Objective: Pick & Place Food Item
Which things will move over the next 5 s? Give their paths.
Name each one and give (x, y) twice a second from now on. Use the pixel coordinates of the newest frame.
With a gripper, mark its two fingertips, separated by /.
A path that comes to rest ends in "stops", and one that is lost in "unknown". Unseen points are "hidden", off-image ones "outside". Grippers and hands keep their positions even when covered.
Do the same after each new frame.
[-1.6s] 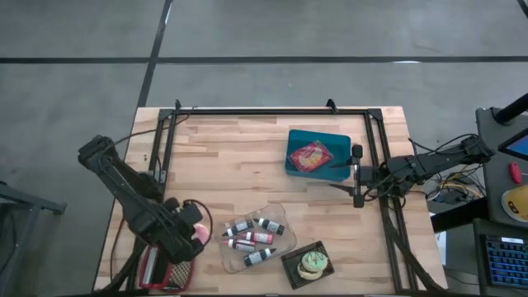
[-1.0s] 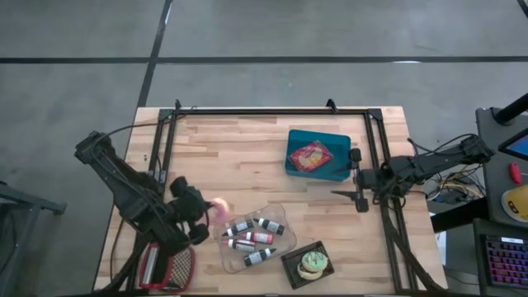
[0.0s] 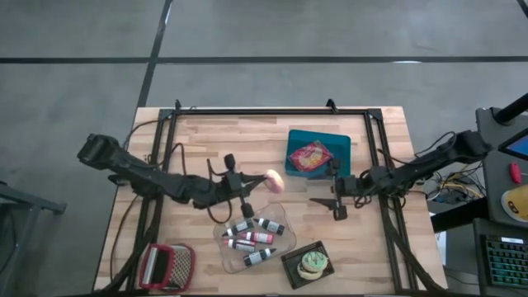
pink frosted donut: (274, 181) (281, 178) (289, 174) (292, 173) (293, 172) (293, 172) (293, 174) (292, 177) (299, 200) (309, 234) (309, 256)
robot's left gripper: (266, 177)/(266, 177) (279, 172)/(279, 172) (282, 169)/(282, 169) (286, 169)/(286, 169) (286, 169)/(286, 169) (286, 170)/(286, 170) (286, 173)/(287, 174) (271, 172)/(274, 185) (258, 177)/(261, 190) (256, 176)/(259, 189) (255, 172)/(259, 185)
robot's right gripper: (309, 198)/(308, 180) (299, 193)/(299, 174) (298, 191)/(298, 172) (291, 187)/(292, 169) (290, 180)/(291, 172) (291, 176)/(291, 175) (291, 176)/(291, 176) (291, 177)/(291, 177) (297, 204)/(297, 204) (314, 237)/(314, 237) (311, 264)/(311, 264)

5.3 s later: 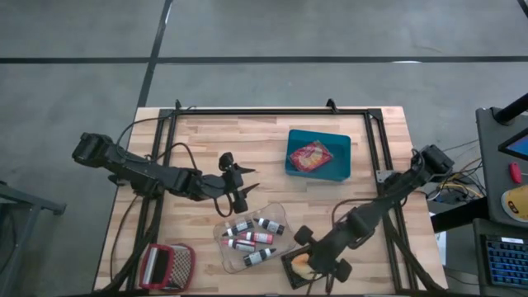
robot's right gripper: (309, 267)/(309, 267) (303, 267)/(303, 267) (301, 267)/(301, 267) (301, 264)/(301, 264) (300, 263)/(300, 263) (302, 264)/(298, 260) (303, 264)/(296, 258) (303, 264)/(295, 257) (302, 264)/(295, 257) (304, 263)/(295, 254) (306, 263)/(296, 251)

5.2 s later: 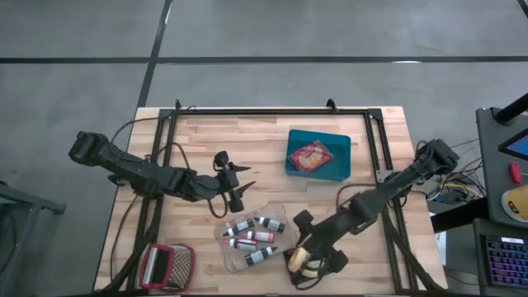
teal plastic bin: (318, 155) (318, 155) (318, 155) (318, 155) (318, 155) (318, 155) (320, 162) (321, 169) (323, 175) stops
red food packet: (310, 157) (310, 157) (310, 157) (310, 157) (310, 157) (310, 157) (312, 163) (314, 170) (316, 175) stops
robot's left gripper: (252, 168)/(256, 181) (224, 174)/(228, 188) (217, 175)/(220, 188) (217, 175)/(220, 189) (216, 172)/(220, 184) (216, 174)/(220, 185) (217, 174)/(221, 186) (217, 175)/(221, 186) (217, 175)/(221, 186) (217, 175)/(221, 186) (212, 180)/(214, 193)
robot's right gripper: (308, 261)/(297, 248) (329, 249)/(318, 235) (347, 231)/(337, 216) (344, 211)/(338, 196) (324, 182)/(326, 168) (313, 171)/(318, 159) (324, 169)/(330, 160) (331, 186)/(337, 178) (333, 206)/(337, 198) (336, 210)/(340, 201) (336, 216)/(328, 202)

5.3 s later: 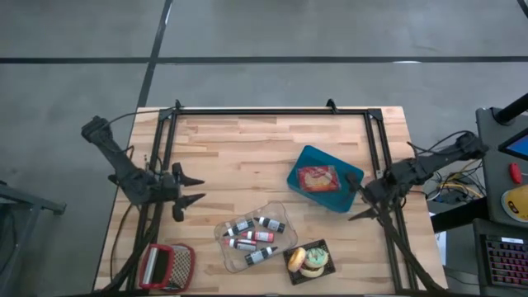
robot's left gripper: (205, 182)/(206, 194) (201, 188)/(198, 201) (199, 189)/(196, 201) (201, 191)/(198, 203) (201, 170)/(204, 180) (199, 155)/(205, 164) stops
robot's right gripper: (347, 220)/(338, 207) (364, 220)/(353, 207) (376, 227)/(362, 216) (375, 227)/(362, 216) (353, 219)/(344, 206) (335, 192)/(333, 179) (332, 174)/(332, 161) stops

